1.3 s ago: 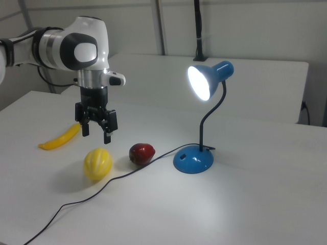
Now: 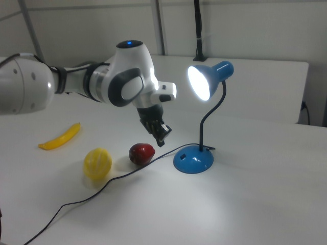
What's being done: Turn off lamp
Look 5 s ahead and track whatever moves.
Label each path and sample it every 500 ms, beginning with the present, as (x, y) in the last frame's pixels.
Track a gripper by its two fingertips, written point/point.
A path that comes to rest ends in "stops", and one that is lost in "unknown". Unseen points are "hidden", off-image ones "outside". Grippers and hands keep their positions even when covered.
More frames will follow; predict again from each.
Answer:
gripper: (162, 145)/(162, 145) (183, 151)/(182, 151) (185, 152)/(185, 152) (185, 155)/(185, 155) (185, 157)/(184, 157) (184, 157)/(184, 157) (184, 158)/(184, 158) (181, 160)/(181, 160) (179, 164)/(178, 164) (168, 171)/(168, 171) (143, 163)/(134, 160)

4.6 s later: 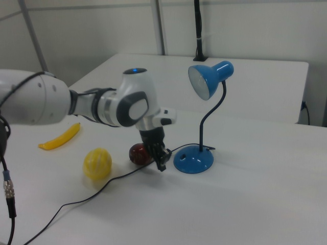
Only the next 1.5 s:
gripper: (164, 170)/(162, 169) (138, 162)/(127, 157) (116, 146)/(96, 141) (109, 145)/(88, 139)

